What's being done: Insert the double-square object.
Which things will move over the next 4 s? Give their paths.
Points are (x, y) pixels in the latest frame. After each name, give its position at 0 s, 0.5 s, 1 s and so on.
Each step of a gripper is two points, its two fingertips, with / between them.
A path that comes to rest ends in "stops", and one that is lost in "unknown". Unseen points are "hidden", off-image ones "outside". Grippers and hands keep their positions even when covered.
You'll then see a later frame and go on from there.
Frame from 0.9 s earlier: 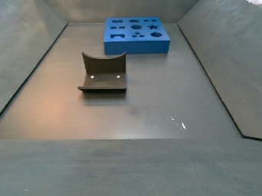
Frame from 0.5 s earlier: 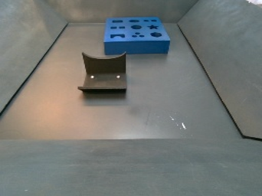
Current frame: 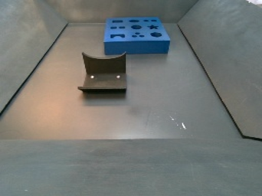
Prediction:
purple double-square peg: hidden (125, 1) (122, 5) (116, 12) (115, 13) (116, 13) (117, 13) (117, 19) (117, 26)
robot gripper: outside outside outside (106, 10)/(124, 9) (106, 11)/(124, 11) (107, 11)/(125, 11) (108, 11)/(126, 11) (108, 19)/(125, 18) (108, 26)/(125, 26)

